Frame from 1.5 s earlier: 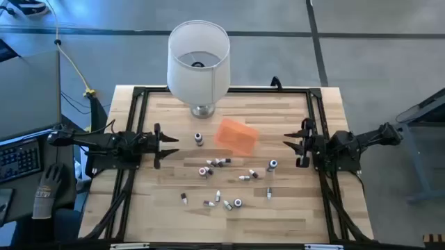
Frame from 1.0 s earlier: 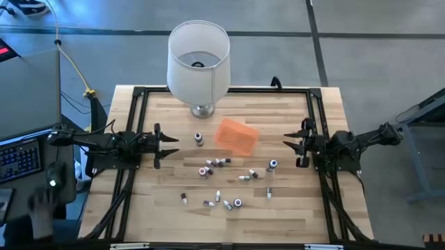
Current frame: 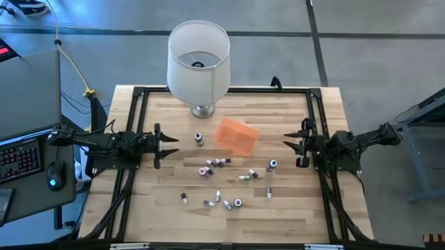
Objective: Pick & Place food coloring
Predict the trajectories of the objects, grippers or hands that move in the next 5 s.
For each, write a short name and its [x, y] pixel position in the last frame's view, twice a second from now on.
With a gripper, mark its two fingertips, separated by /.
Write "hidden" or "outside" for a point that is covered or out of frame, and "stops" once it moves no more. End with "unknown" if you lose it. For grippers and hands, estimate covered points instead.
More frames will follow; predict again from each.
robot's left gripper: [179, 141]/[179, 149] [179, 141]/[179, 149] [179, 141]/[179, 149] [179, 141]/[179, 149] [179, 141]/[179, 149] [179, 141]/[179, 149] [179, 141]/[179, 149] [179, 140]/[179, 149] [179, 145]/[178, 154] [175, 137]/[175, 146] [172, 129]/[172, 138]
robot's right gripper: [283, 141]/[284, 135] [283, 141]/[284, 135] [283, 141]/[284, 135] [283, 141]/[284, 135] [283, 141]/[284, 135] [283, 141]/[284, 135] [283, 141]/[284, 135] [284, 141]/[284, 135] [284, 142]/[285, 136] [275, 160]/[274, 154] [271, 165]/[270, 160]

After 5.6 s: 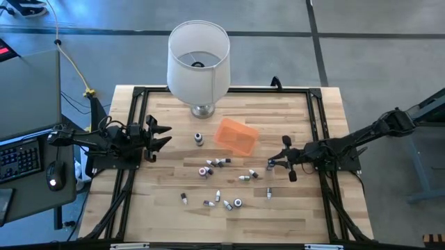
large food coloring bottle: [271, 165] [268, 133] [258, 128] [257, 130] [255, 131] stops
robot's left gripper: [171, 128]/[171, 137] [167, 121]/[168, 129] [163, 114]/[165, 121] stops
robot's right gripper: [269, 162]/[269, 160] [274, 131]/[275, 129] [258, 123]/[259, 121] [252, 125]/[253, 124] [251, 127]/[253, 123] [246, 146]/[245, 140] [238, 189]/[236, 183] [236, 204]/[232, 198] [239, 205]/[235, 200] [237, 204]/[235, 200] [233, 205]/[231, 202]

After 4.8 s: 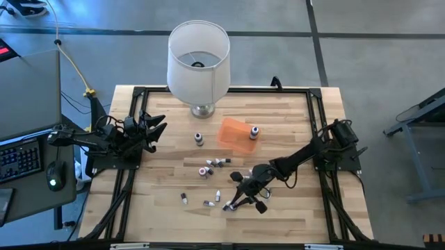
orange plastic container: [238, 135] [238, 135] [237, 133] [238, 132] [239, 131] [241, 131] [242, 131] [245, 130] [249, 127] stops
large food coloring bottle: [254, 133] [254, 133] [253, 129] [253, 126] [254, 124] [255, 122] [256, 122] [257, 118] [259, 114] stops
large food coloring bottle: [233, 206] [232, 197] [245, 161] [254, 137] [255, 130] [257, 128] [258, 127] [260, 125] [262, 121] stops
robot's right gripper: [234, 207]/[232, 205] [233, 192]/[231, 189] [248, 148]/[249, 145] [253, 135]/[254, 133] [255, 126]/[256, 124] [257, 124]/[258, 122] [258, 123]/[259, 121] [258, 125]/[259, 123] [260, 121]/[261, 119] [263, 115]/[266, 112] [260, 111]/[264, 106]

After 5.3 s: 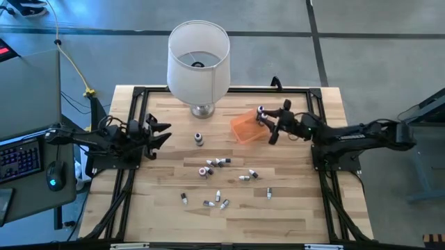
large food coloring bottle: [199, 140] [199, 140] [199, 140] [199, 139] [200, 139] [199, 138] [199, 138] [215, 135] [242, 130] hidden hidden
robot's left gripper: [172, 125]/[172, 133] [195, 126]/[199, 133] [195, 127]/[200, 133] [196, 130]/[201, 136] [196, 129]/[201, 134] [195, 128]/[200, 133] [199, 129]/[202, 133] [211, 129]/[212, 130] [246, 121]/[247, 122] [271, 116]/[272, 118] [271, 115]/[272, 117]
robot's right gripper: [258, 118]/[261, 112] [260, 129]/[261, 122] [260, 128]/[261, 122] [260, 128]/[261, 122] [260, 128]/[261, 122] [260, 128]/[261, 122] [260, 128]/[261, 121] [263, 124]/[265, 118] [283, 113]/[287, 108] [292, 107]/[297, 103] [284, 115]/[288, 109]

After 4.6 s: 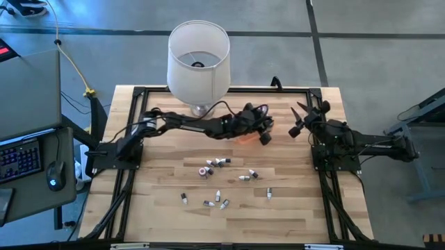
large food coloring bottle: [262, 114] hidden hidden hidden hidden [264, 117] [263, 117] [262, 118] [260, 118] [259, 119] [261, 123]
large food coloring bottle: [265, 120] hidden hidden hidden hidden [266, 124] [266, 124] [264, 125] [263, 125] [262, 126] [263, 129]
robot's left gripper: [272, 117]/[273, 119] [271, 114]/[272, 116] [270, 114]/[271, 115] [271, 115]/[272, 117] [268, 113]/[271, 118] [248, 122]/[251, 128] [244, 121]/[246, 126] [238, 121]/[240, 127] [238, 121]/[240, 127] [238, 121]/[240, 127] [241, 129]/[242, 134]
robot's right gripper: [291, 108]/[296, 103] [284, 115]/[288, 109] [284, 115]/[288, 109] [284, 115]/[288, 109] [284, 115]/[288, 109] [284, 115]/[288, 110] [284, 115]/[288, 110] [283, 116]/[287, 110] stops

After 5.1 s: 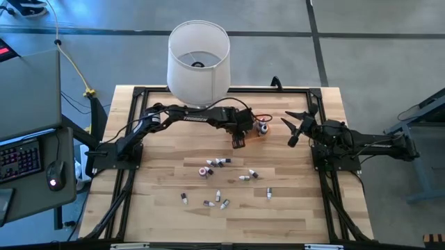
large food coloring bottle: hidden hidden hidden [256, 133] [256, 132] [256, 131] [258, 132] [259, 140] [258, 142] hidden hidden
robot's left gripper: [241, 128]/[242, 133] [243, 130]/[243, 135] [239, 124]/[240, 129] [243, 140]/[244, 144] [244, 141]/[245, 145] [245, 144]/[247, 146] [248, 144]/[250, 147] [252, 143]/[254, 147] [256, 142]/[257, 145] [247, 128]/[247, 135] [252, 143]/[250, 151]
robot's right gripper: [281, 118]/[285, 112] [281, 118]/[285, 113] [280, 121]/[283, 115] [267, 138]/[268, 131] [256, 141]/[256, 134] [255, 140]/[255, 134] [255, 140]/[256, 131] [255, 142]/[255, 135] [256, 143]/[256, 137] [254, 141]/[255, 135] [253, 148]/[253, 142]

